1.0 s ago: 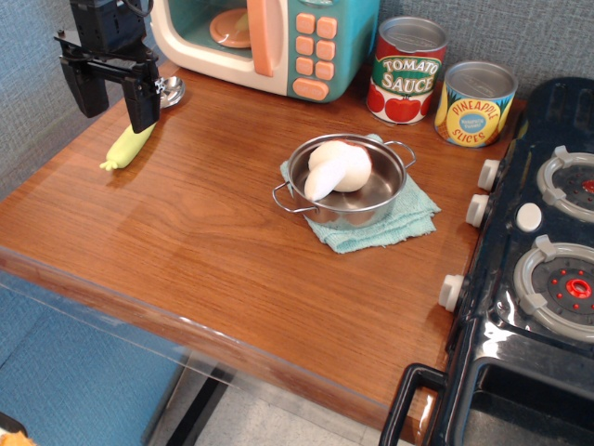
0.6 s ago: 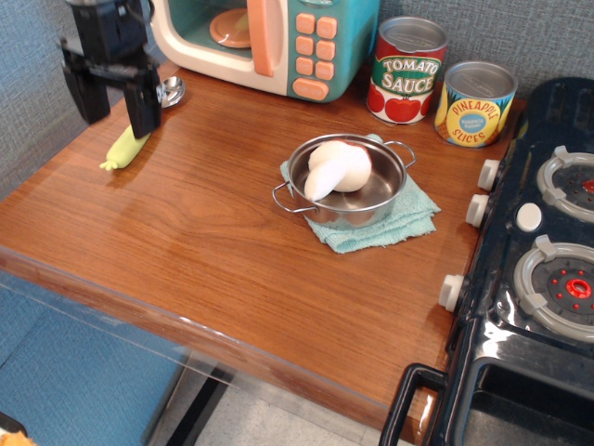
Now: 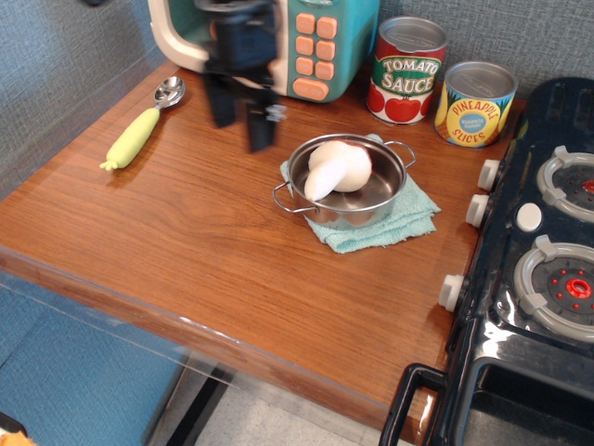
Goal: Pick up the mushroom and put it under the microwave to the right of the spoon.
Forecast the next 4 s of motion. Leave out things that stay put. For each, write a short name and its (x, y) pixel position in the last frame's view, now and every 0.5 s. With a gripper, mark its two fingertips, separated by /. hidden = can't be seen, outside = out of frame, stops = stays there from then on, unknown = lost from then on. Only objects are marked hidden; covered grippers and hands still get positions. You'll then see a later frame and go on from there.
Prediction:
white and brown plush mushroom: (339, 169) (338, 169) (337, 168) (339, 170) (345, 173) (281, 110) (229, 91) (234, 116) (259, 131)
black robot gripper: (224, 125)/(261, 149) (269, 138)/(310, 167) (314, 151)/(360, 185) (321, 162)/(351, 185) (332, 164)/(350, 178) (271, 101)/(289, 113) (216, 84)/(237, 95) (205, 79)/(238, 97) (202, 79)/(247, 103)

